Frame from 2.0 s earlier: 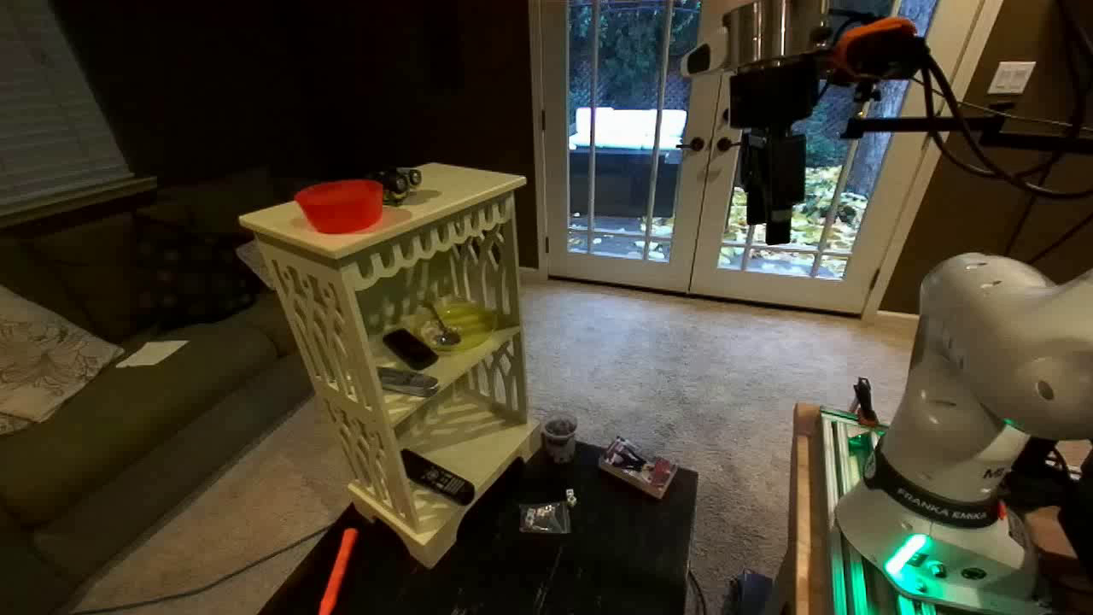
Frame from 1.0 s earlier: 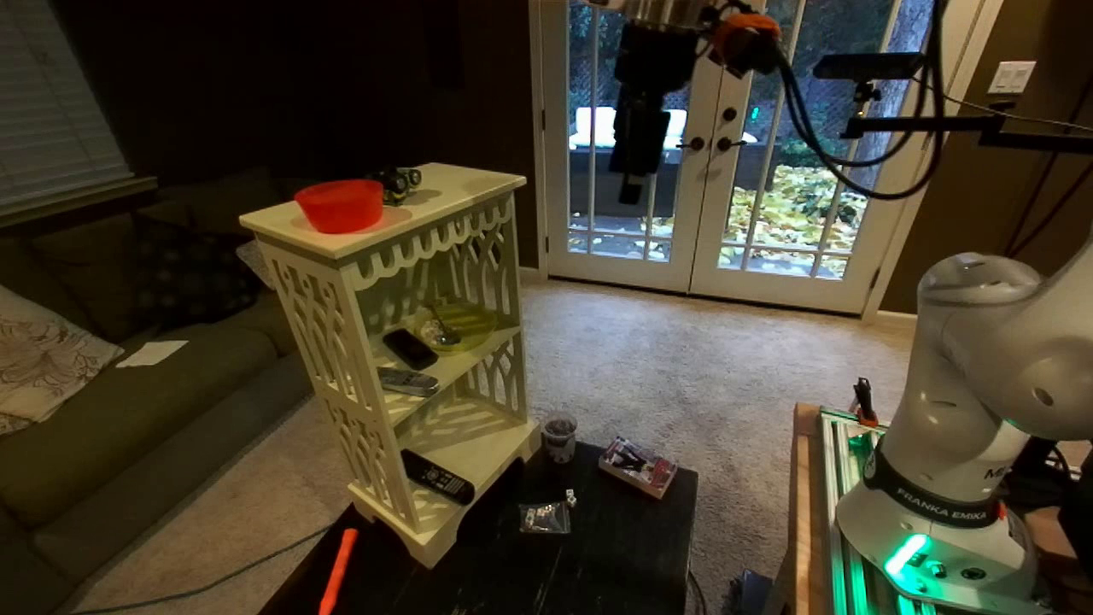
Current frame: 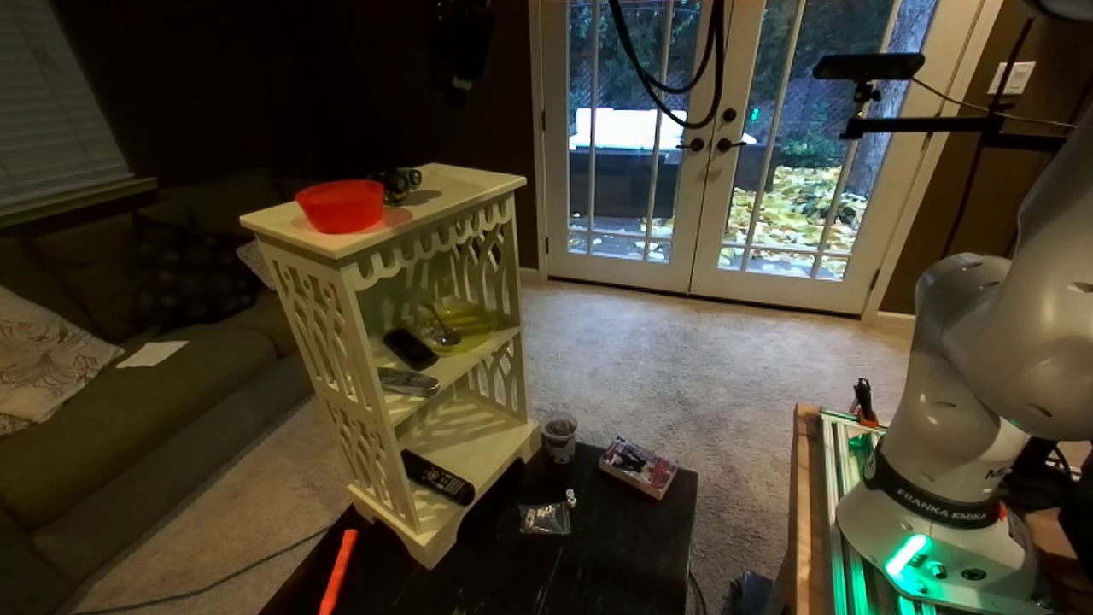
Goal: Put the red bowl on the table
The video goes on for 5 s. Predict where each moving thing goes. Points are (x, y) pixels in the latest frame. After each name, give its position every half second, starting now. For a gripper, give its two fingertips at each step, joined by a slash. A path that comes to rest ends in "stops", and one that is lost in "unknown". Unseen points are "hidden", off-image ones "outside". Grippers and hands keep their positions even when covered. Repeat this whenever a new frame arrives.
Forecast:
red bowl: (340, 205) (340, 205) (340, 205) (340, 205) (340, 205) (340, 205) (340, 205) (340, 205) (340, 206) (336, 201) (301, 144)
gripper: (446, 60)/(454, 101) (421, 86)/(435, 124) (356, 142)/(378, 176) (320, 180)/(346, 212) (349, 187)/(362, 199) (370, 187)/(371, 188) (365, 167)/(385, 182) (343, 189)/(375, 216) (353, 203)/(370, 218) (361, 208)/(362, 209) (331, 159)/(332, 160)

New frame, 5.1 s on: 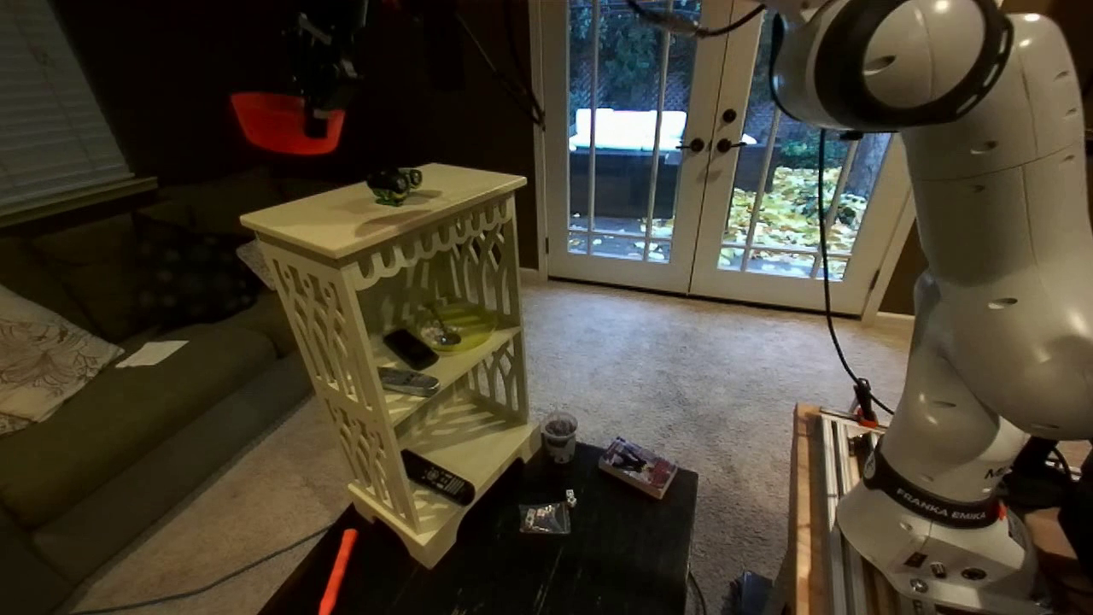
red bowl: (287, 123) (380, 129) (497, 249) (529, 290) (521, 335) (574, 418) (644, 480) (633, 487) (625, 536) (618, 569) (613, 569)
gripper: (316, 131)/(318, 132) (413, 126)/(414, 127) (517, 244)/(518, 245) (544, 286)/(545, 287) (529, 336)/(529, 336) (573, 428)/(573, 429) (639, 494)/(639, 495) (624, 500)/(623, 501) (621, 576)/(621, 577) (603, 581)/(603, 582) (593, 593)/(591, 595)

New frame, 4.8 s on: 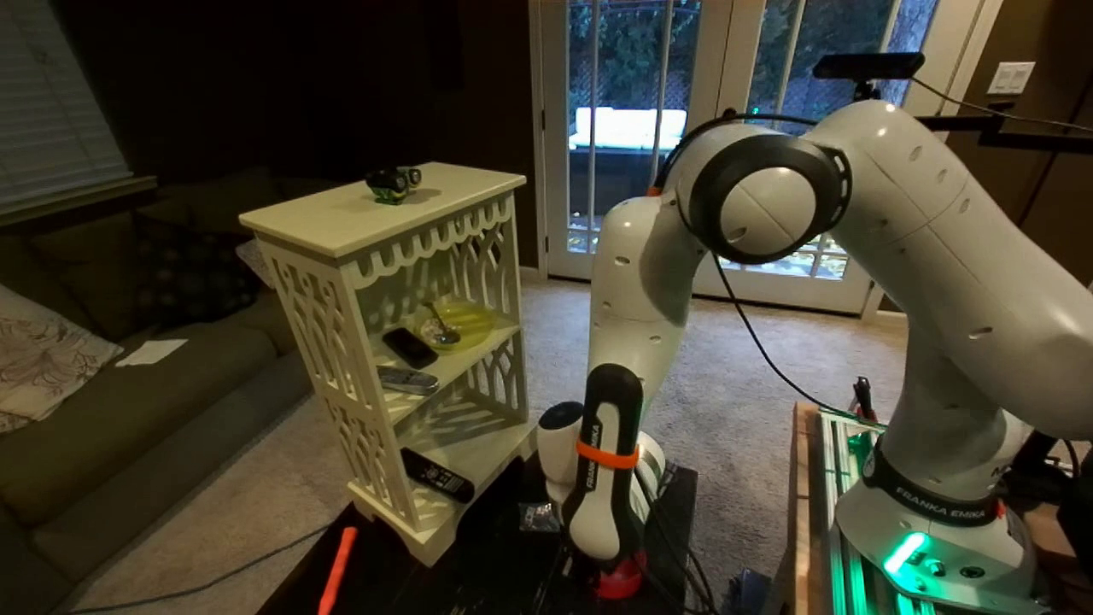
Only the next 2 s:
red bowl: (613, 569) hidden hidden (603, 600) (603, 600)
gripper: (595, 581)/(594, 583) (586, 613)/(584, 613) outside outside (596, 604)/outside

